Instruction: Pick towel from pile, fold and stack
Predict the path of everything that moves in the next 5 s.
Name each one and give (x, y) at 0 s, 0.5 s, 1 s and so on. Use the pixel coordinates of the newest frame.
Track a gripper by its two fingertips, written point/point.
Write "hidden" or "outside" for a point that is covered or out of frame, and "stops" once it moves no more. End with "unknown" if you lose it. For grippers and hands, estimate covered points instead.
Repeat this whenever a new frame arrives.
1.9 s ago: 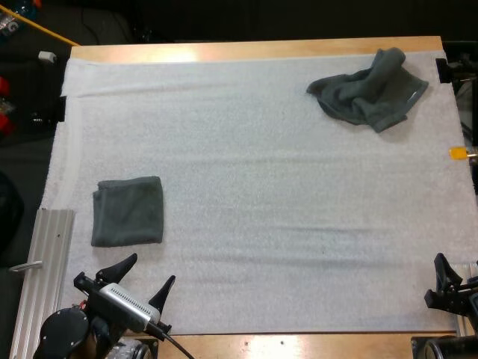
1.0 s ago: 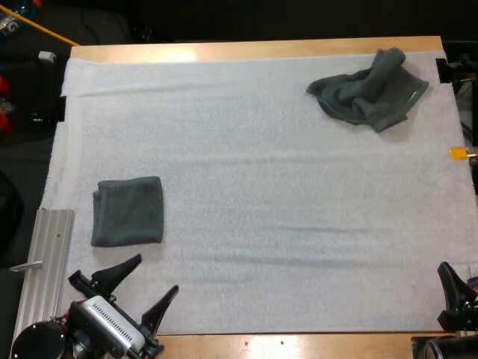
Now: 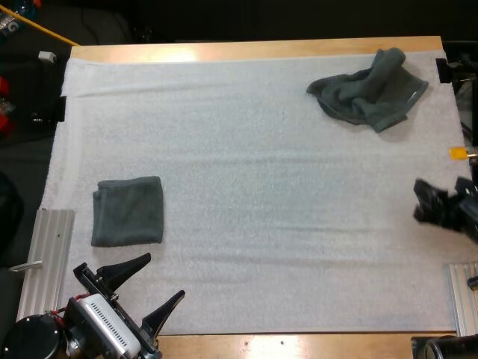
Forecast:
dark gray towel: (370, 92) (370, 92) (370, 92) (369, 92) (368, 92) (364, 103) (352, 141) (340, 180) (307, 215) (290, 212) (302, 184)
robot's left gripper: (149, 264)/(178, 296) (149, 266)/(178, 297) (149, 266)/(178, 297) (149, 266)/(178, 297) (149, 267)/(178, 297) (149, 267)/(178, 297) (149, 267)/(178, 297) (153, 277)/(181, 306) (159, 285)/(184, 317) stops
robot's right gripper: (420, 185)/(462, 173) (401, 134)/(436, 138) (384, 123)/(412, 133) (376, 107)/(401, 120) (380, 114)/(384, 117) (382, 89)/(382, 89) (414, 91)/(414, 91) (395, 145)/(395, 145) (306, 196)/(306, 195) (289, 144)/(289, 144) (310, 107)/(321, 109)

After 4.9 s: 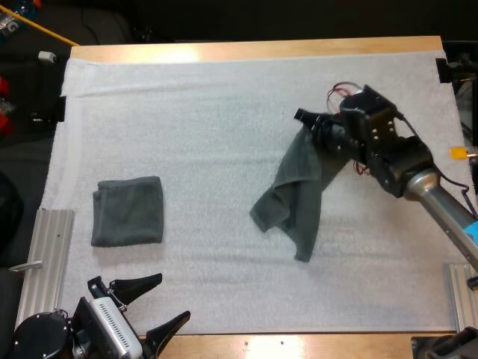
dark gray towel: (301, 183) (306, 187) (311, 190) (312, 191) (312, 191) (312, 191) (312, 191) (312, 191) (312, 191) (312, 191) (308, 189)
robot's right gripper: (313, 116)/(316, 116) (312, 134)/(344, 137) (359, 207)/(395, 196) (312, 230)/(343, 214) (310, 237)/(328, 231) (307, 240)/(325, 236) (310, 235)/(318, 234) (321, 191)/(321, 191) (328, 191)/(328, 191) (311, 223)/(333, 211) (310, 233)/(328, 223)

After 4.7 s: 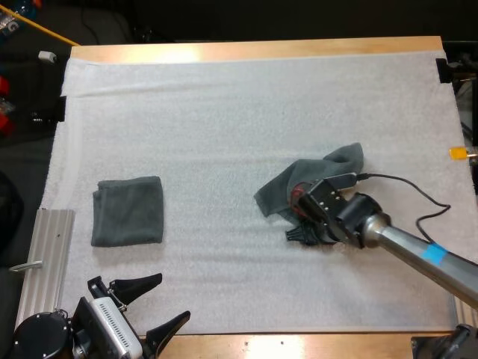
dark gray towel: (312, 191) (305, 187) (298, 184) (291, 181) (262, 198) (278, 219) (287, 204) stops
robot's left gripper: (160, 285)/(185, 317) (160, 285)/(185, 317) (160, 285)/(185, 317) (160, 285)/(185, 317) (160, 285)/(185, 317) (160, 285)/(185, 317) (160, 285)/(185, 317) (160, 285)/(185, 317) (160, 294)/(184, 324) (159, 307)/(183, 334) (159, 307)/(183, 334)
robot's right gripper: (311, 230)/(333, 219) (317, 229)/(324, 225) (316, 194)/(317, 194) (310, 141)/(311, 140) (277, 191)/(278, 190) (299, 158)/(299, 157) (311, 143)/(319, 141) (320, 152)/(348, 142) (341, 168)/(369, 155) (354, 190)/(382, 186) (348, 196)/(374, 196)

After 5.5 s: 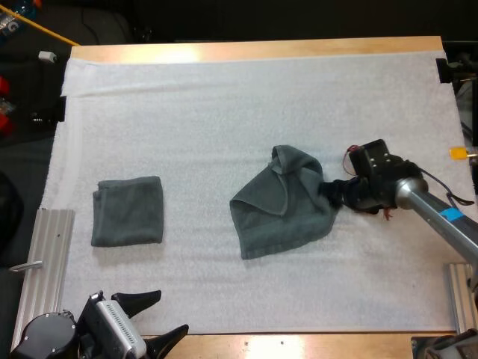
dark gray towel: (286, 203) (286, 203) (286, 204) (295, 213) (309, 226) (313, 230) stops
robot's left gripper: (159, 302)/(184, 330) (159, 302)/(184, 329) (159, 302)/(184, 329) (159, 301)/(184, 329) (193, 276)/(214, 303) (237, 264)/(257, 293) (264, 257)/(284, 285) (264, 258)/(282, 282) (268, 259)/(282, 278) (271, 269)/(273, 272) (280, 251)/(282, 255)
robot's right gripper: (335, 200)/(360, 198) (342, 201)/(355, 199) (344, 202)/(345, 201) (367, 221)/(368, 221) (386, 247)/(386, 246) (383, 256)/(384, 256) (383, 256)/(383, 256) (383, 256)/(383, 256) (383, 256)/(383, 256) (383, 256)/(383, 256) (384, 247)/(385, 247)

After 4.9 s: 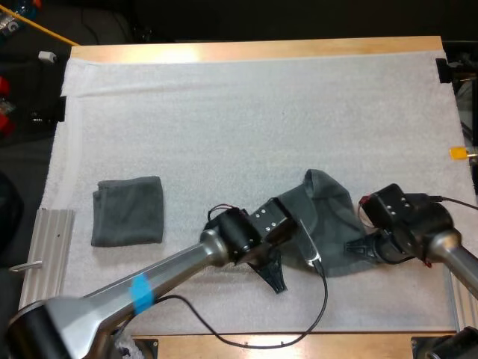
dark gray towel: (317, 228) (313, 238) (309, 247) (312, 262) (305, 267) (291, 235) (291, 218) (300, 207) (301, 199) stops
robot's left gripper: (281, 254)/(283, 256) (259, 254)/(261, 257) (245, 250)/(248, 254) (238, 269)/(241, 273) (236, 255)/(239, 258) (232, 196)/(236, 198) (242, 172)/(245, 173) (251, 156)/(254, 158) (254, 155)/(260, 159) (250, 152)/(268, 162) (230, 164)/(250, 176)
robot's right gripper: (383, 249)/(383, 249) (387, 239)/(388, 239) (392, 231)/(393, 231) (390, 236)/(390, 236) (384, 247)/(385, 247) (355, 184)/(356, 184) (346, 160)/(347, 160) (375, 142)/(375, 143) (366, 145)/(367, 145) (349, 144)/(376, 152) (341, 162)/(370, 158)

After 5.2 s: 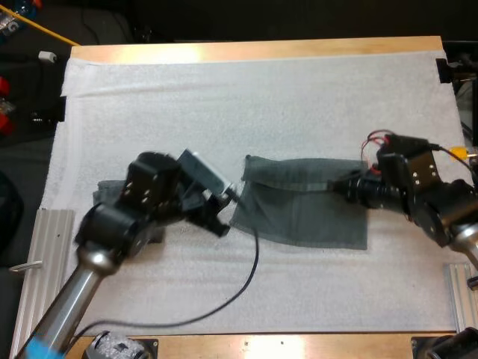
dark gray towel: (302, 202) (302, 202) (302, 202) (302, 202) (302, 201) (302, 195) (302, 186) stops
robot's left gripper: (215, 182)/(235, 194) (194, 220)/(215, 234) (193, 224)/(214, 237) (192, 227)/(213, 240) (192, 228)/(212, 241) (192, 228)/(212, 241) (192, 227)/(213, 240) (194, 223)/(214, 236) (194, 223)/(214, 236) (191, 229)/(212, 241) (193, 233)/(213, 244)
robot's right gripper: (341, 181)/(357, 177) (332, 200)/(332, 200) (312, 188)/(312, 188) (326, 186)/(326, 186) (327, 188)/(327, 188) (326, 152)/(326, 152) (332, 122)/(332, 122) (348, 132)/(360, 128) (374, 159)/(407, 150) (419, 210)/(457, 200) (399, 270)/(431, 267)

